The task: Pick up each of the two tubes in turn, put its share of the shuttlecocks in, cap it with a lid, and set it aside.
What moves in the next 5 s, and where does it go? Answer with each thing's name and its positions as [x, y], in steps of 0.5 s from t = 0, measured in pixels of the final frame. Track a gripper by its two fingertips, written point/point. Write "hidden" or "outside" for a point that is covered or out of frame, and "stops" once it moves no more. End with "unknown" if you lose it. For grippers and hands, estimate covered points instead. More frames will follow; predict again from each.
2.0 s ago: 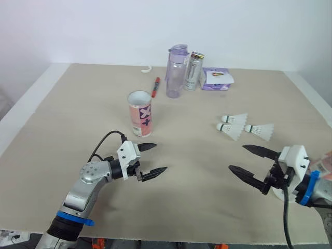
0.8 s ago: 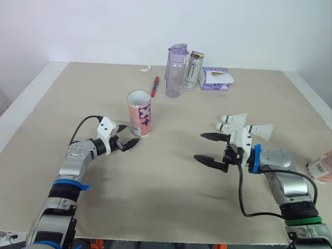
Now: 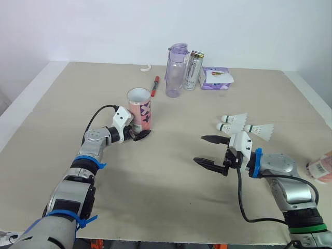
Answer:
pink shuttlecock tube: [140, 110] [142, 109] [154, 125] [167, 141] [175, 148] [178, 150] [179, 150] [179, 150] [178, 145] stops
white shuttlecock: [230, 130] [230, 130] [230, 130] [230, 130] [230, 130] [230, 130] [230, 130] [230, 128] [218, 120] [201, 135] [191, 140]
left gripper: [139, 118]/[151, 130] [142, 117]/[153, 128] [151, 131]/[157, 143] [160, 145]/[160, 158] [164, 152]/[161, 166] [165, 154]/[162, 167] [165, 154]/[162, 167] [165, 154]/[163, 168] [164, 152]/[163, 165] stops
right gripper: [201, 137]/[193, 159] [204, 138]/[196, 160] [203, 141]/[195, 165] [202, 144]/[194, 169] [210, 140]/[199, 161] [236, 132]/[218, 142] [237, 129]/[222, 133] [228, 128]/[223, 129] [218, 130]/[214, 132] [209, 139]/[201, 148] [244, 119]/[229, 134]

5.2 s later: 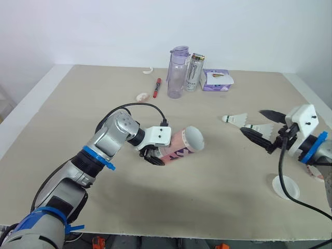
white shuttlecock: [260, 131] [259, 129] [259, 128] [263, 125] [258, 122] [211, 126] [196, 134] [188, 140] [187, 140] stops
right gripper: [259, 111]/[240, 129] [276, 121]/[254, 130] [270, 127]/[251, 131] [266, 126]/[254, 128] [255, 125]/[251, 127] [216, 133]/[212, 137] [212, 117]/[208, 139] [228, 109]/[218, 132] [253, 113]/[235, 121] [245, 118]/[232, 121] [235, 118]/[228, 120]

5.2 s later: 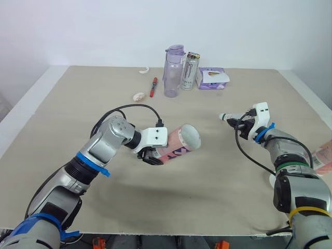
pink shuttlecock tube: [177, 144] [174, 144] [176, 143] [178, 142] [181, 143] [182, 144] [180, 142] [182, 142] [187, 144] [195, 154] [198, 158]
white shuttlecock: [232, 118] [220, 114] [203, 125] [186, 137] [188, 139] hidden hidden hidden [190, 138] [198, 149] [201, 154]
white plastic lid: [283, 183] [283, 183] [283, 183] [285, 185] [288, 187] [288, 187] [284, 185] [286, 185] [291, 189] stops
left gripper: [164, 150]/[163, 164] [162, 151]/[162, 165] [163, 151]/[163, 164] [165, 150]/[165, 164] [167, 150]/[166, 164] [168, 150]/[167, 164] [166, 150]/[165, 163] [171, 150]/[172, 165] [182, 153]/[185, 168] [191, 160]/[195, 178] [193, 162]/[197, 181]
right gripper: [231, 119]/[227, 120] [220, 120]/[217, 124] [210, 129]/[201, 136] [196, 132]/[200, 152] [195, 122]/[197, 131] [186, 133]/[187, 136] [173, 144]/[174, 146] [193, 146]/[194, 149] [234, 148]/[233, 151] [262, 161]/[262, 163] [284, 166]/[284, 173]

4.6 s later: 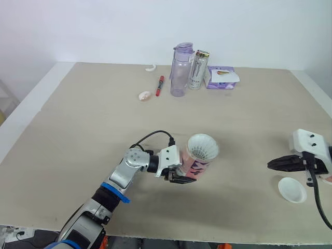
white plastic lid: [293, 190] [293, 190] [292, 189] [283, 185] [275, 180] [243, 161] [213, 142] [207, 144] [203, 145] stops
right gripper: [268, 164]/[267, 166] [288, 167]/[288, 175] [285, 164]/[288, 188] [277, 165]/[278, 179] [268, 165]/[268, 170] [235, 146]/[235, 149] [202, 127]/[203, 131] [197, 128]/[198, 132] [193, 130]/[194, 134] [192, 132]/[194, 136] [190, 129]/[196, 141]

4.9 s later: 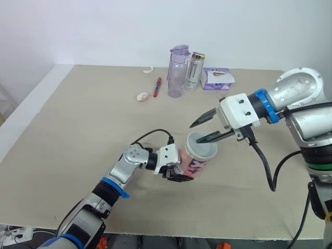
pink shuttlecock tube: [195, 156] [195, 155] [194, 155] [194, 155] [193, 155] [193, 154] [190, 153] [189, 153] [188, 153] [185, 153] [183, 154]
white plastic lid: [202, 145] [201, 144] [200, 144] [199, 144] [199, 145] [199, 143] [196, 141] [194, 141] [191, 141] [188, 140] [185, 141]
left gripper: [191, 161]/[194, 179] [191, 160]/[194, 178] [190, 160]/[193, 178] [189, 160]/[192, 178] [189, 160]/[191, 178] [189, 158]/[192, 178] [184, 152]/[187, 179] [176, 152]/[178, 179] [168, 152]/[170, 179] [164, 154]/[168, 181] [161, 155]/[165, 180]
right gripper: [189, 128]/[196, 142] [193, 133]/[196, 141] [194, 138]/[196, 141] [193, 140]/[194, 143] [191, 143]/[193, 146] [210, 125]/[210, 130] [226, 139]/[222, 151] [208, 147]/[201, 164] [189, 156]/[179, 176] [181, 155]/[169, 174] [177, 155]/[165, 173]

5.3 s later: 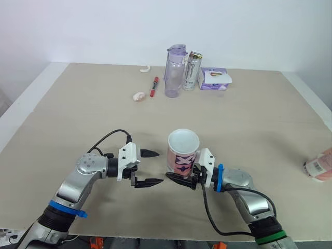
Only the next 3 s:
pink shuttlecock tube: [182, 155] [235, 148] [296, 141] [297, 140] [295, 144] [293, 147] [293, 148]
white plastic lid: [184, 141] [243, 135] [313, 127] [314, 127] [313, 130] [311, 134] [312, 135]
left gripper: [160, 155]/[164, 180] [164, 155]/[168, 182] [169, 157]/[172, 184] stops
right gripper: [176, 157]/[165, 174] [226, 151]/[210, 162] [285, 145]/[263, 147] [286, 144]/[265, 146] [285, 149]/[261, 150] [284, 156]/[258, 156] [287, 175]/[261, 175]

